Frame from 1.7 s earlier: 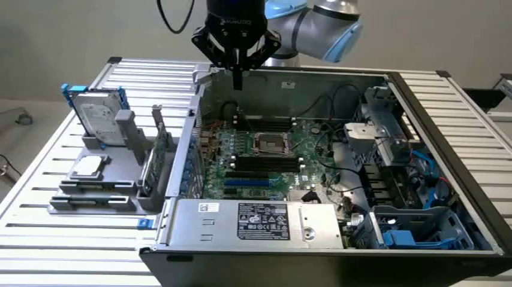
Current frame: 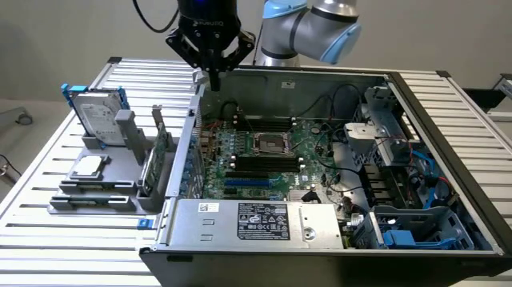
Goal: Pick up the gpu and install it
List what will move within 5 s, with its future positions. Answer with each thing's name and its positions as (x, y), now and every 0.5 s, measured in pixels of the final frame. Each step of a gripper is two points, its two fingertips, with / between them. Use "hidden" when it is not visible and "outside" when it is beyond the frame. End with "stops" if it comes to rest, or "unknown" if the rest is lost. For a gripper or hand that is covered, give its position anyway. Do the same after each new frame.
gripper: (216, 87)/(215, 87) (202, 89)/(201, 89) (188, 91)/(188, 91) (175, 94)/(175, 94) (163, 98)/(163, 98) (158, 103)/(158, 103) (154, 107)/(154, 107) (151, 112)/(150, 112) (148, 116)/(147, 116) (144, 118)/(144, 118) (141, 121)/(141, 121)

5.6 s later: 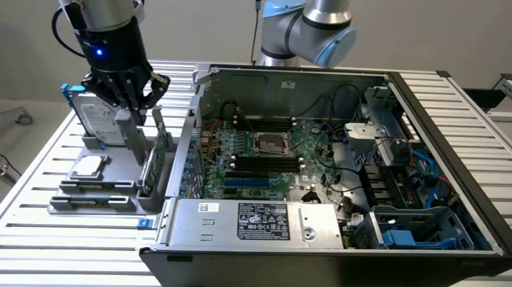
gripper: (141, 122)/(140, 122) (141, 122)/(140, 122) (141, 122)/(140, 122) (145, 122)/(136, 122) (149, 125)/(134, 124) (150, 128)/(135, 128) (151, 132)/(136, 131) (153, 135)/(138, 135) (154, 139)/(139, 138) (155, 142)/(140, 142) (156, 146)/(141, 145)

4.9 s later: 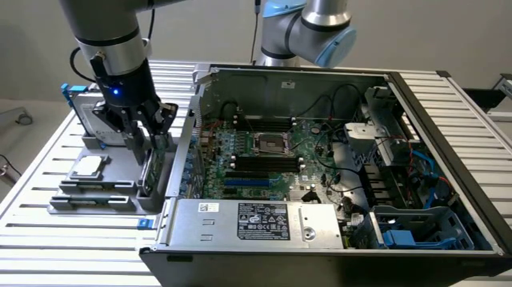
graphics card with metal bracket: (154, 157) (154, 157) (154, 157) (154, 157) (154, 157) (154, 156) (152, 154) (149, 148) (146, 141) (143, 134) (144, 125)
gripper: (155, 145)/(141, 144) (156, 150)/(142, 150) (156, 155)/(142, 155) (157, 158)/(143, 157) (157, 158)/(145, 158) (155, 158)/(147, 158) (154, 155)/(146, 155) (152, 147)/(143, 147) (149, 139)/(140, 138) (146, 130)/(136, 130) (145, 120)/(135, 120)

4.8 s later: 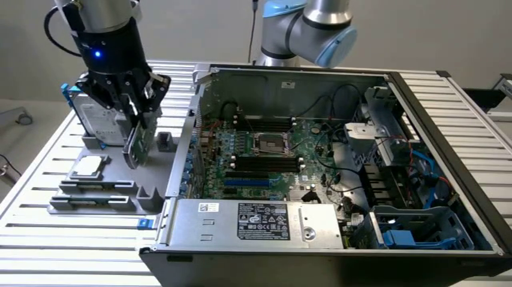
graphics card with metal bracket: (141, 129) (149, 120) (157, 110) (166, 101) (177, 95) (191, 92) (205, 89) (219, 87) (235, 93) (249, 98) (254, 102)
gripper: (144, 124)/(135, 124) (148, 114)/(138, 114) (157, 103)/(147, 103) (168, 92)/(157, 92) (181, 81)/(170, 81) (195, 77)/(185, 77) (211, 78)/(200, 77) (226, 81)/(215, 81) (241, 86)/(230, 85) (255, 90)/(244, 90) (258, 94)/(248, 94)

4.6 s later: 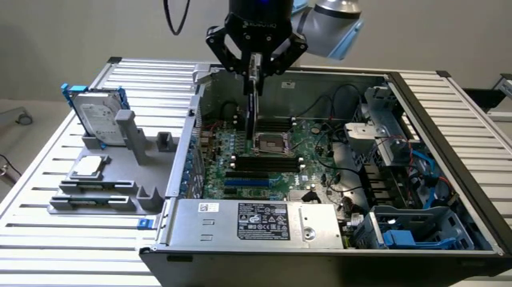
graphics card with metal bracket: (252, 99) (254, 102) (257, 105) (260, 107) (263, 104) (266, 102) (270, 101) stops
gripper: (256, 91)/(246, 91) (257, 95)/(247, 95) (257, 98)/(247, 98) (260, 99)/(250, 100) (265, 94)/(256, 94) (267, 92)/(258, 92) (275, 92)/(265, 92) stops

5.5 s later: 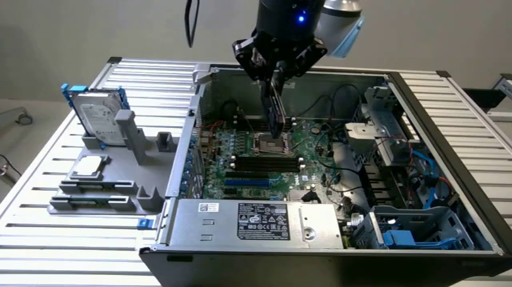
graphics card with metal bracket: (271, 100) (269, 99) (267, 98) (265, 97) (262, 96) (259, 97) (256, 97) (254, 99) (252, 100) stops
gripper: (274, 91)/(264, 92) (272, 92)/(263, 93) (270, 92)/(261, 94) (268, 93)/(260, 95) (266, 93)/(258, 96) (265, 94)/(257, 97) (263, 95)/(256, 99) (261, 96)/(255, 100) (260, 97)/(255, 102) (260, 98)/(255, 104) (261, 100)/(257, 106)

